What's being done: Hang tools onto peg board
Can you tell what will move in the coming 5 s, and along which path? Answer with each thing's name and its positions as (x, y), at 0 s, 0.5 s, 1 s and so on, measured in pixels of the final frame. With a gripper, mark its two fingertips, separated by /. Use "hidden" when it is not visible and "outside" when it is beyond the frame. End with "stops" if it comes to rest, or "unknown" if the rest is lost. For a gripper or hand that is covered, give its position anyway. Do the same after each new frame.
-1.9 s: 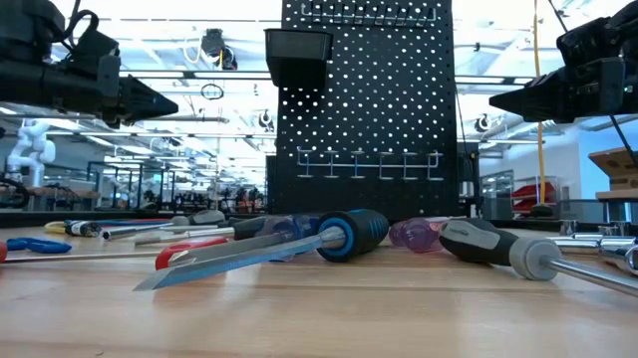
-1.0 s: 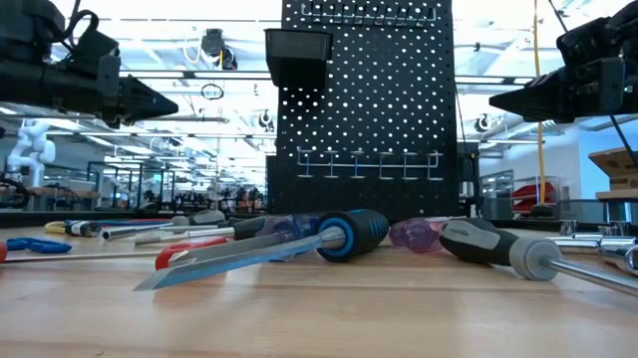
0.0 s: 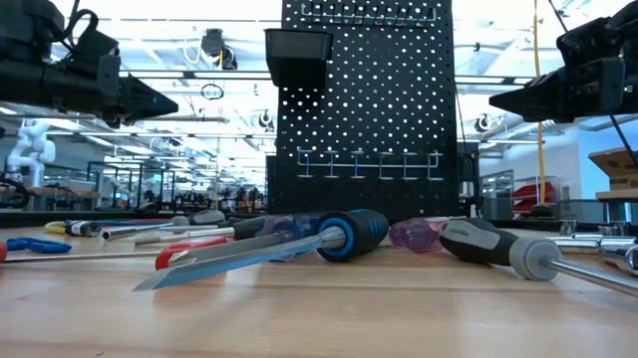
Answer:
robot's left gripper: (178, 110)/(178, 110) (173, 117)/(174, 116) (179, 93)/(179, 92) (185, 57)/(185, 55) (202, 81)/(202, 76) (206, 81)/(202, 75) (207, 66)/(201, 59) (214, 47)/(209, 39) (219, 49)/(217, 41) (221, 62)/(216, 52) (215, 36)/(205, 23)
robot's right gripper: (489, 101)/(489, 101) (487, 80)/(487, 80) (485, 84)/(485, 84) (484, 68)/(484, 74) (450, 70)/(452, 76) (430, 76)/(428, 86) (428, 70)/(423, 83) (404, 32)/(397, 45) (424, 22)/(410, 39) (429, 14)/(414, 40) (439, 61)/(426, 82)

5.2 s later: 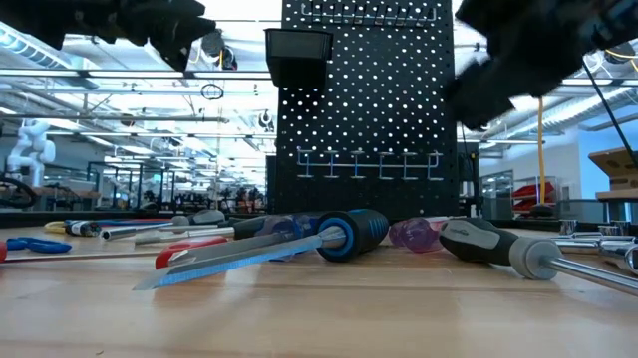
small chrome socket: (568, 229) (568, 229) (568, 229) (568, 229) hidden hidden (476, 145) (360, 5) (325, 8) (306, 13) hidden
robot's left gripper: (214, 25)/(204, 11) (215, 29)/(204, 15) (215, 28)/(204, 15) (214, 29)/(204, 16) (214, 31)/(204, 19) (214, 31)/(204, 19) (214, 31)/(204, 19) (214, 31)/(204, 18) (215, 31)/(205, 19) (220, 40)/(213, 30) (221, 40)/(214, 30)
robot's right gripper: (465, 119)/(451, 130) (522, 166)/(522, 173) (551, 208)/(558, 210) (562, 231)/(567, 228) (568, 244)/(569, 242) (571, 244)/(572, 244) (459, 139)/(459, 143) outside (322, 6)/(326, 9) (307, 12)/(310, 15) (303, 11)/(314, 21)

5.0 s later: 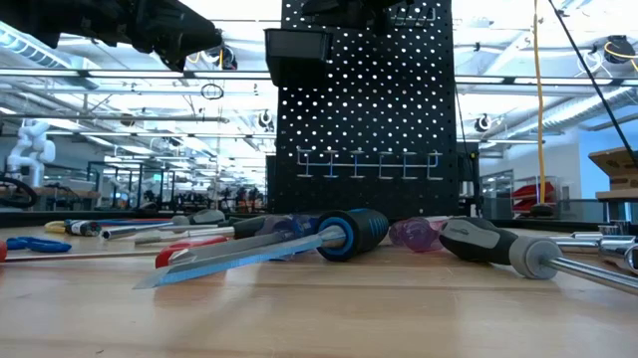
robot's left gripper: (221, 40)/(214, 30) (221, 39)/(214, 29) (219, 47)/(212, 35) (191, 128)/(189, 115) (172, 181)/(174, 172) stops
robot's right gripper: (303, 11)/(314, 21) (308, 0)/(319, 13) (355, 41)/(360, 56) (524, 117)/(529, 128) (585, 125)/(597, 127) (621, 212)/(633, 205) (609, 239)/(620, 233) (605, 251)/(613, 248) (605, 246)/(608, 244) (445, 116)/(448, 120) outside

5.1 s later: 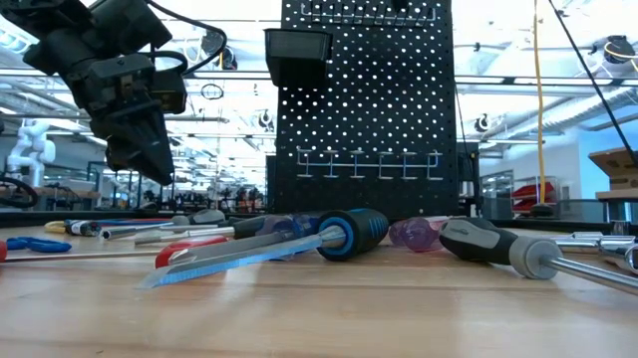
robot's left gripper: (169, 182)/(170, 172) (202, 126)/(197, 116) (201, 69)/(193, 56) (196, 56)/(187, 42) outside (197, 6)/outside (198, 12)/outside (199, 14)/outside stops
robot's right gripper: outside (287, 25)/(292, 28) (285, 24)/(295, 30) (305, 5)/(316, 12) (404, 25)/(412, 40) (570, 128)/(577, 131) outside outside outside outside (461, 93)/(463, 98)

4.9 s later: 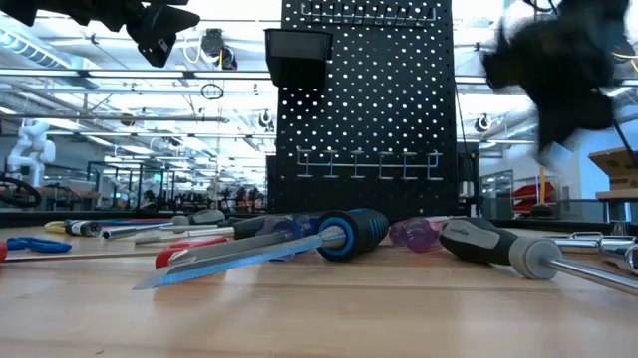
chrome socket: (549, 157) (465, 108) (380, 59) (296, 10) hidden hidden hidden hidden hidden hidden hidden
robot's left gripper: (198, 19)/(187, 1) (199, 19)/(188, 1) (198, 24)/(187, 7) (197, 25)/(187, 8) (197, 25)/(187, 8) (197, 25)/(187, 8) (197, 26)/(187, 9) (218, 39)/(213, 26) (217, 20)/(211, 7) stops
robot's right gripper: (522, 148)/(524, 152) outside outside (292, 2)/(302, 5) (291, 3)/(303, 8) outside/(313, 2) (476, 87)/(470, 96) (544, 115)/(544, 114) (604, 187)/(614, 186) (598, 198)/(620, 193) (611, 221)/(636, 211)

